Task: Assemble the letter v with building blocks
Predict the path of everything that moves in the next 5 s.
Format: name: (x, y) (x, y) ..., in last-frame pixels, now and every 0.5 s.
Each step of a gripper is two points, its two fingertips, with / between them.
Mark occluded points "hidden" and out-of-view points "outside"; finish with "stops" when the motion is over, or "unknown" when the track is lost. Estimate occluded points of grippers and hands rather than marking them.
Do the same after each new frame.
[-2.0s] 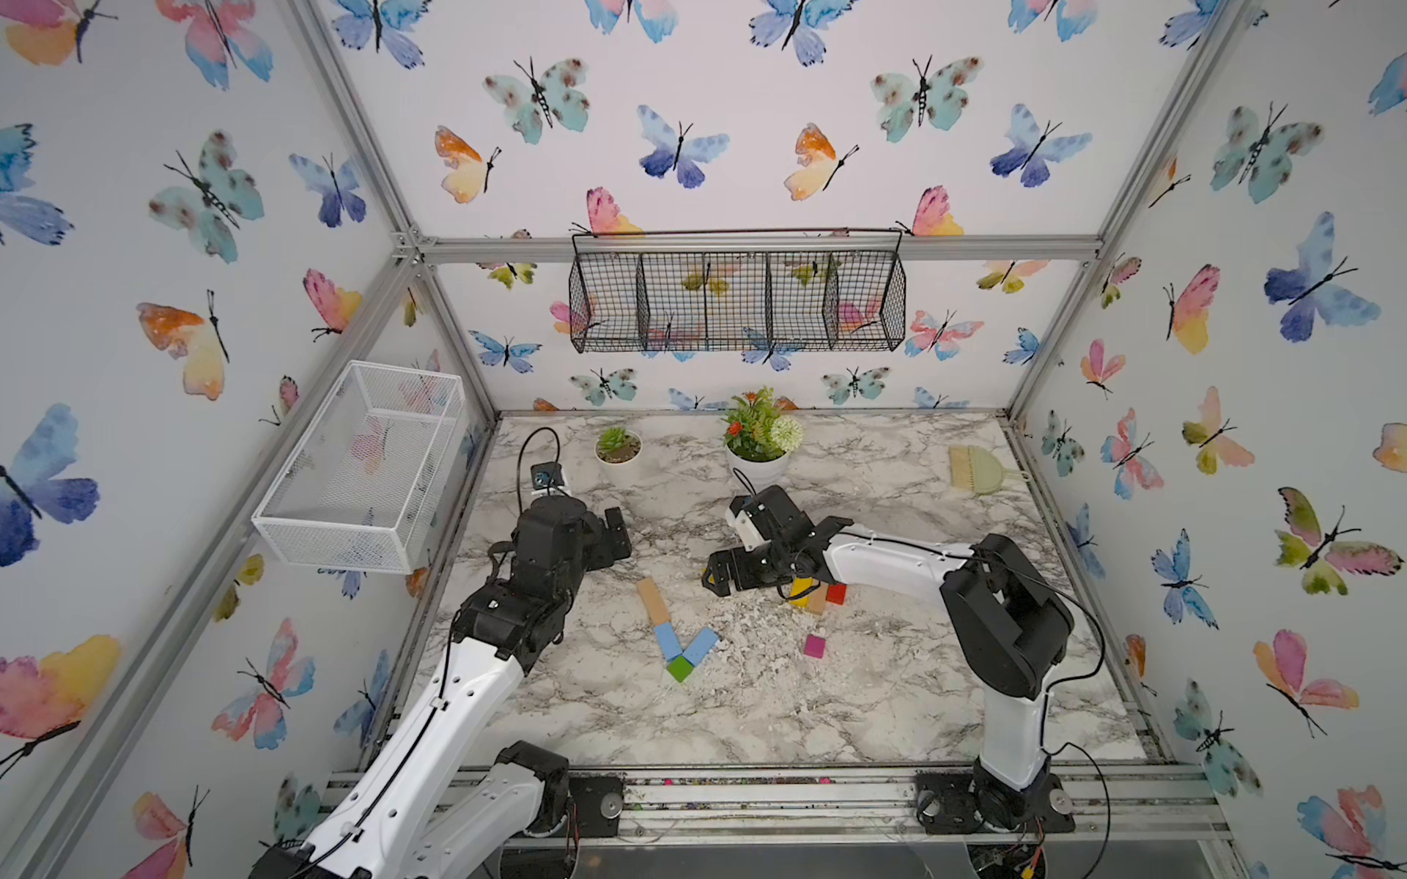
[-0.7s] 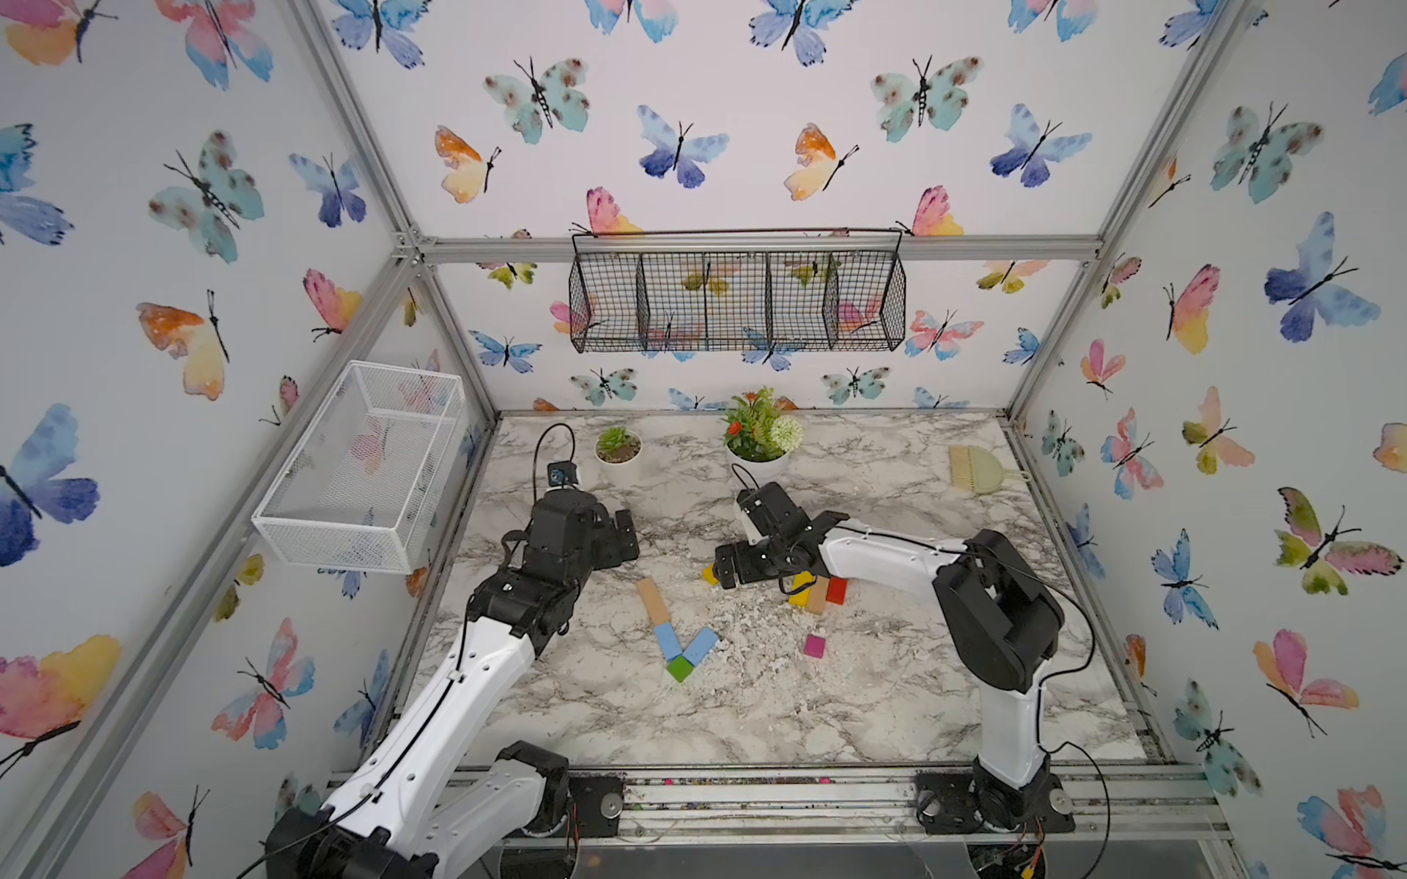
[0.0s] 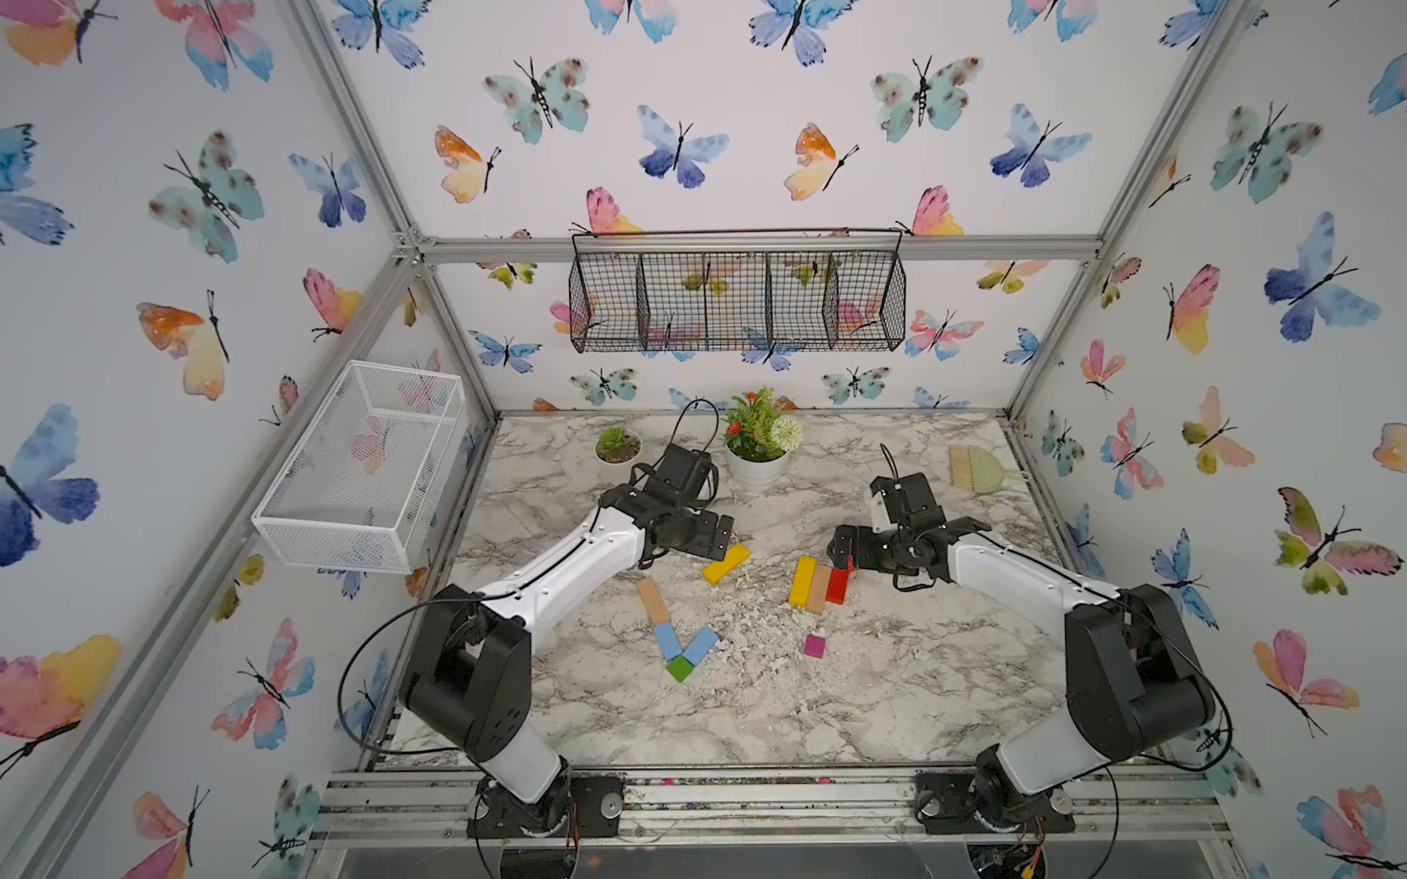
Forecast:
yellow rectangular block: (725, 563) (725, 563) (725, 563) (725, 563) (723, 565) (718, 572) (726, 589) (727, 599) stops
robot's left gripper: (671, 523)/(724, 538) (695, 534)/(742, 552) (700, 553)/(739, 569) (702, 558)/(735, 572) (711, 561)/(727, 567) (708, 566)/(723, 572) (721, 579)/(735, 587) (724, 589)/(738, 597) (723, 598)/(737, 606) stops

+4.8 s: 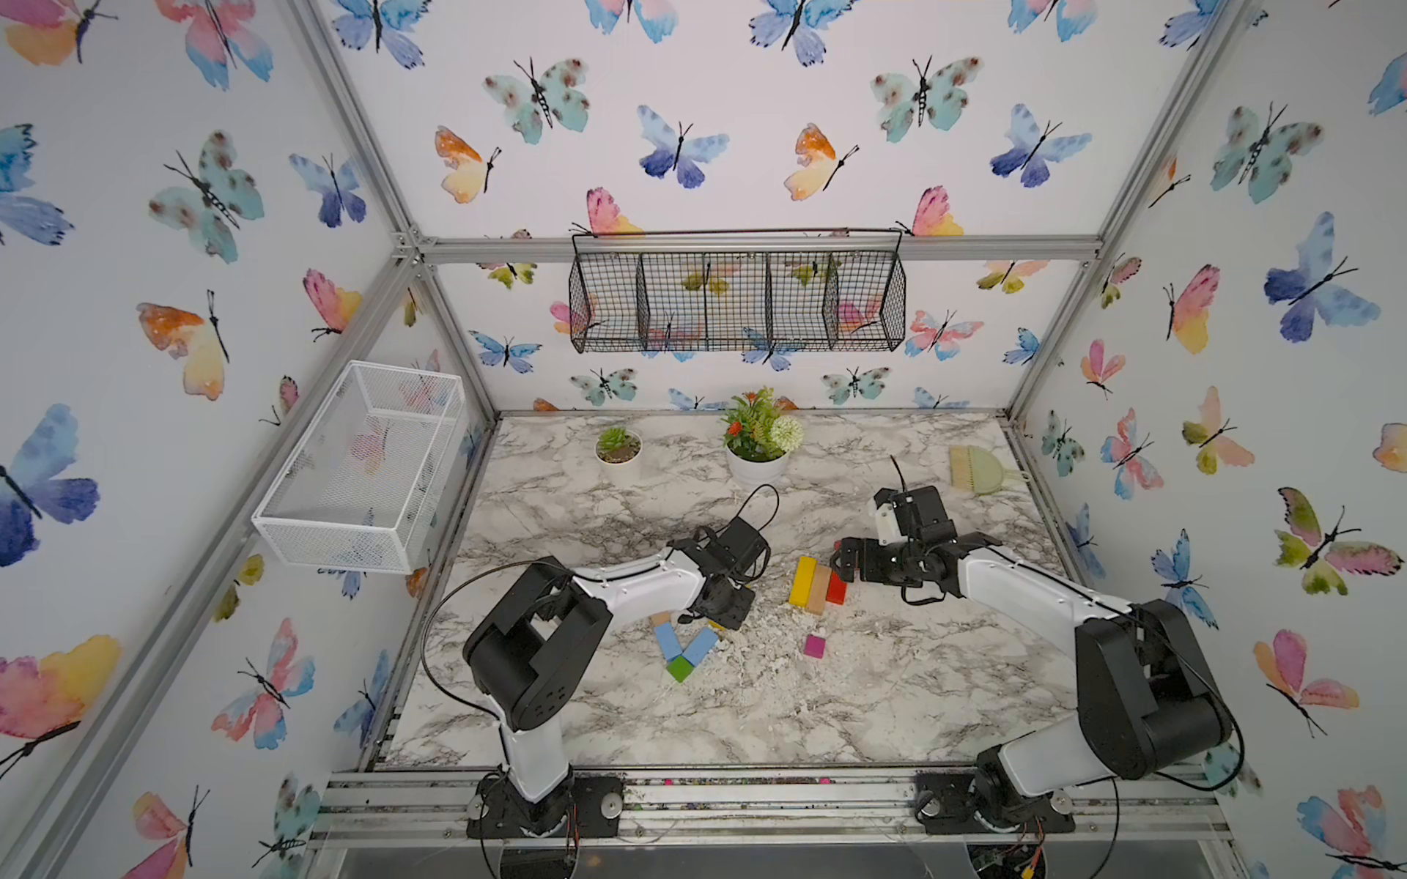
robot's left gripper: (721, 605)/(736, 612) (718, 610)/(732, 617) (717, 613)/(731, 621) (708, 608)/(739, 625) (702, 560)/(747, 580) (642, 500)/(703, 508) (638, 503)/(698, 510) (628, 503)/(688, 508) stops
robot's right gripper: (833, 560)/(879, 565) (833, 560)/(879, 565) (833, 561)/(879, 565) (832, 561)/(878, 565) (828, 572)/(876, 572) (792, 613)/(842, 602) (797, 618)/(848, 608) (813, 598)/(864, 593) (838, 590)/(890, 588) (838, 574)/(889, 573) (790, 577)/(837, 568)

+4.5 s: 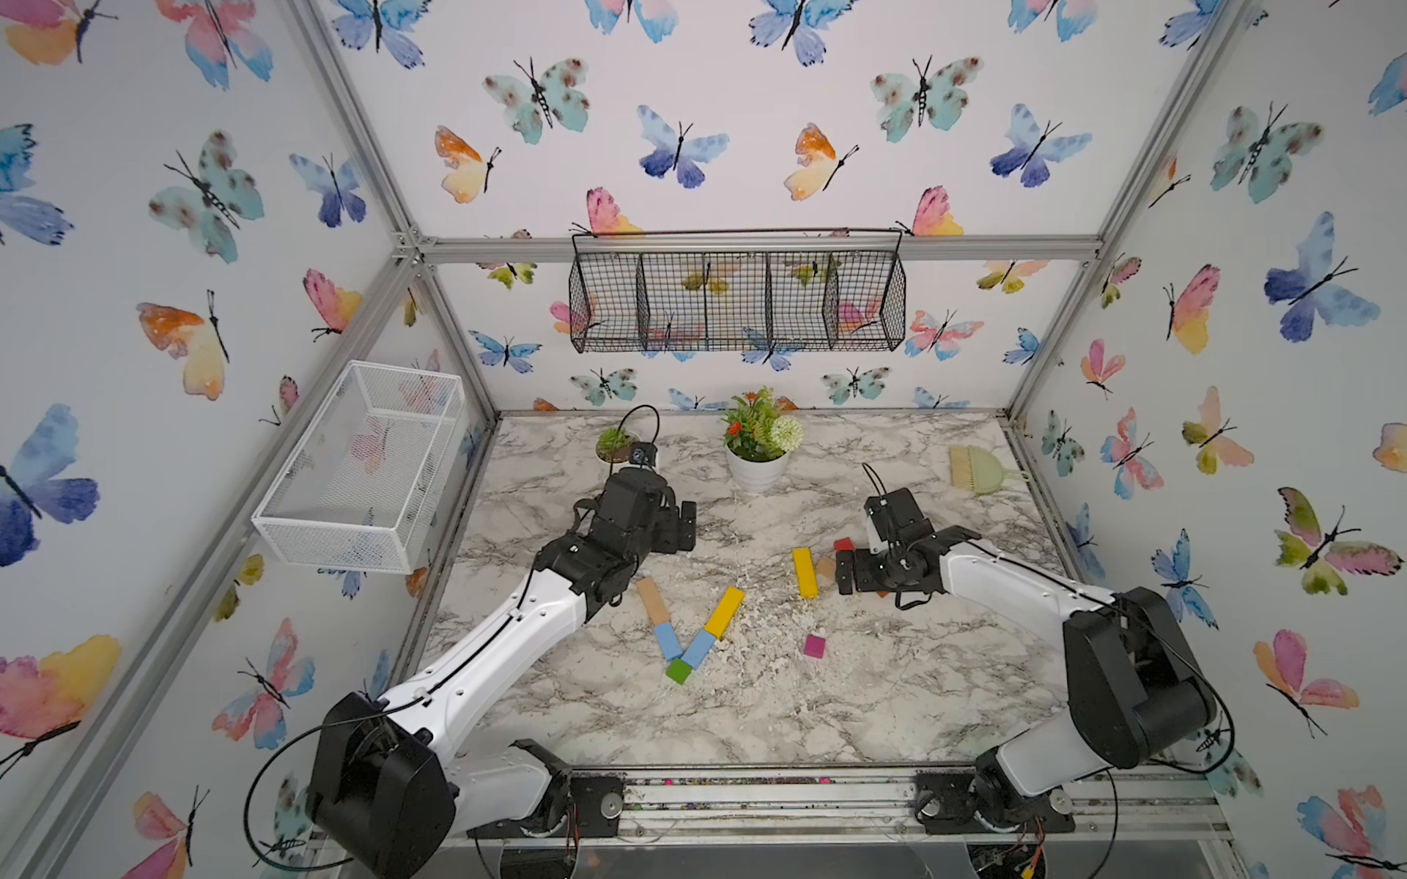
robot's right gripper: (838, 574)/(889, 573) (790, 577)/(837, 568) (788, 587)/(828, 580) (785, 581)/(818, 575) (792, 578)/(809, 574) (776, 581)/(789, 574) (783, 587)/(795, 577) (783, 591)/(795, 582) (779, 595)/(798, 580) (781, 575)/(817, 553) (796, 568)/(837, 551)

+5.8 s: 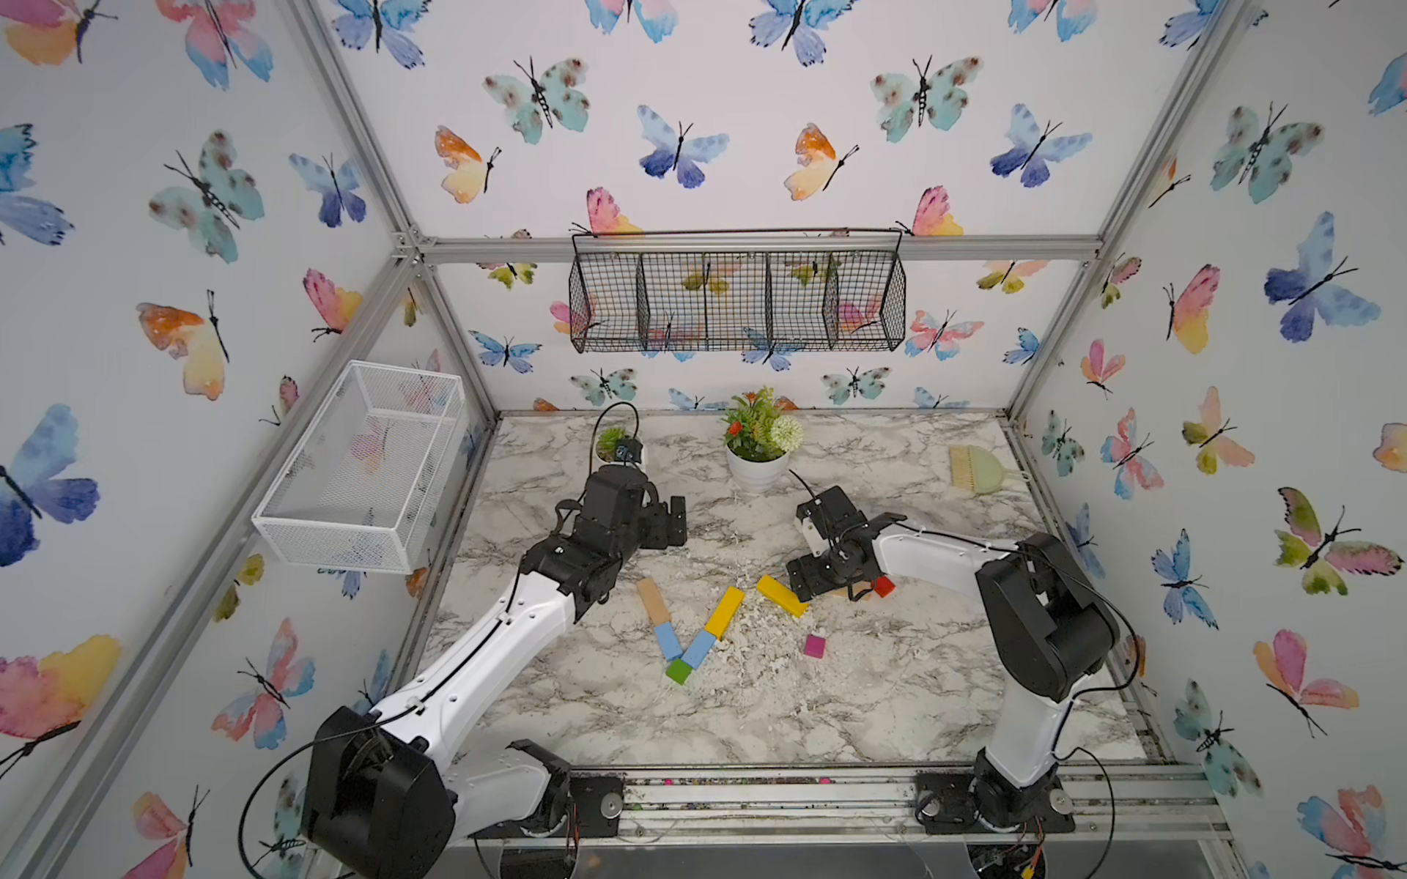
plain wooden block: (849, 580) (849, 598) (849, 598) (849, 598) (849, 598) (849, 598) (849, 598) (849, 598) (856, 605) (863, 612) (872, 617)
robot's right gripper: (792, 583)/(834, 570) (805, 595)/(849, 583) (813, 551)/(860, 541) (834, 545)/(876, 539) (835, 551)/(857, 548) (835, 549)/(850, 547) (805, 557)/(820, 554) (799, 568)/(813, 564) (803, 580)/(817, 576) (812, 585)/(827, 581) (822, 598)/(836, 594)

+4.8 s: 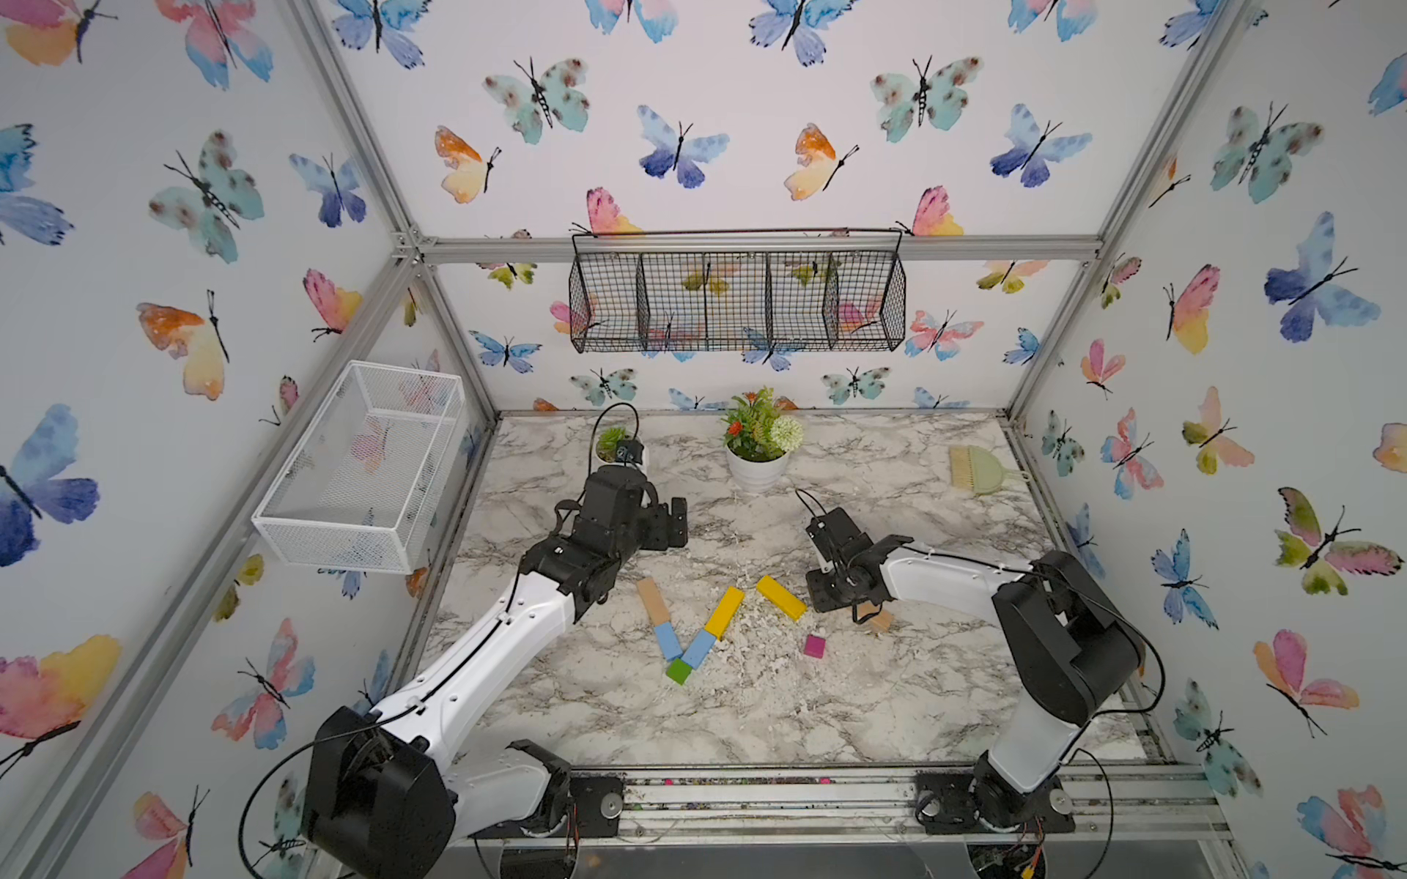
red rectangular block: hidden hidden (840, 626) hidden hidden hidden hidden hidden hidden (813, 626) (811, 626)
robot's right gripper: (819, 591)/(834, 588) (817, 606)/(832, 602) (827, 628)/(841, 622) (823, 639)/(837, 631) (817, 642)/(830, 633) (815, 637)/(827, 627) (811, 633)/(822, 622) (806, 629)/(816, 617) (802, 627)/(813, 615) stops

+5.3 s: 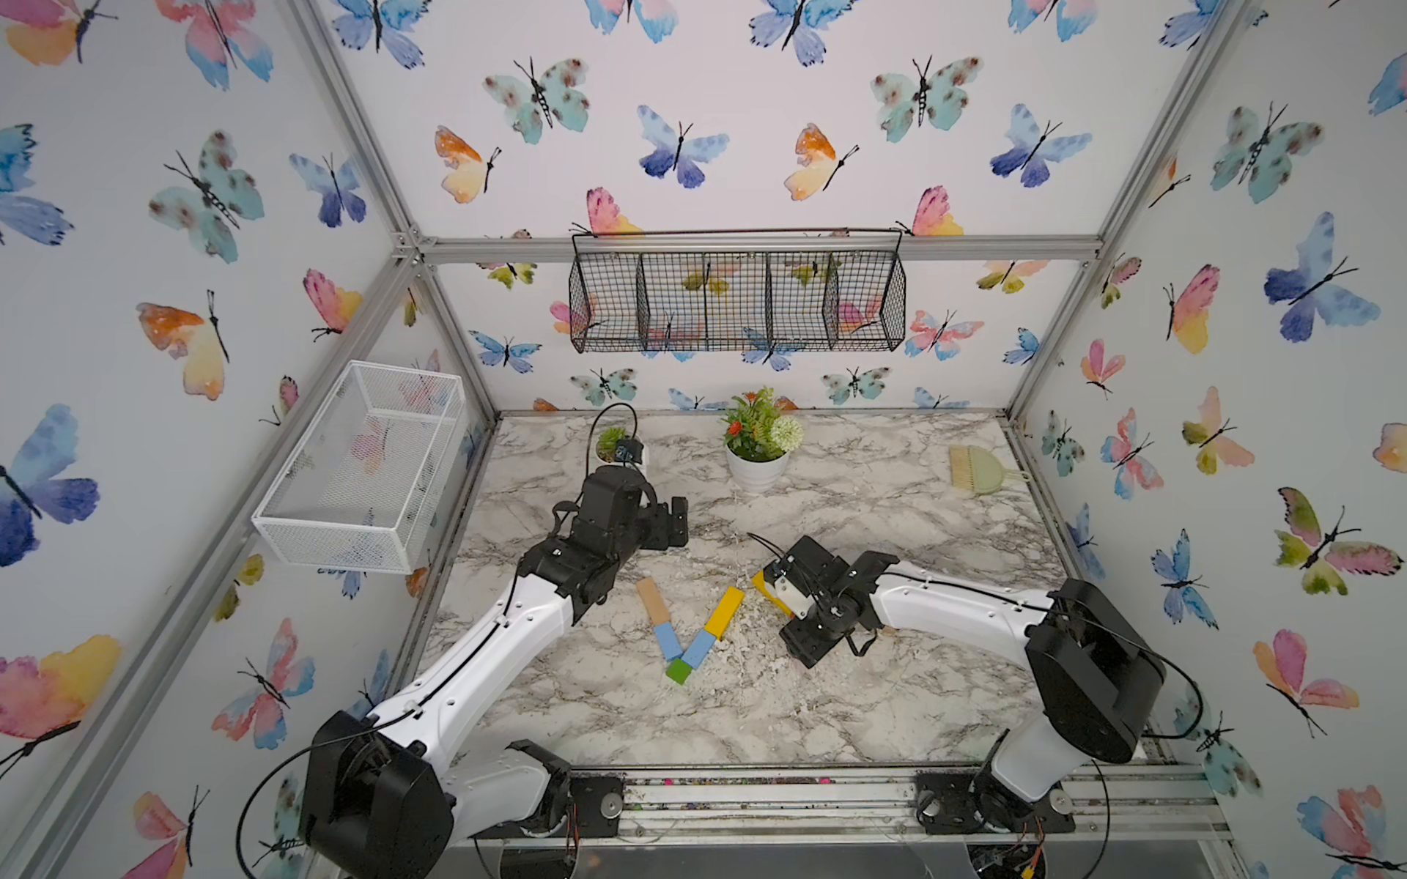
robot's right gripper: (791, 650)/(817, 627) (785, 660)/(809, 638) (787, 662)/(808, 644) (792, 662)/(810, 646) (800, 658)/(812, 647) (817, 659)/(830, 648) (828, 656)/(841, 646) stops

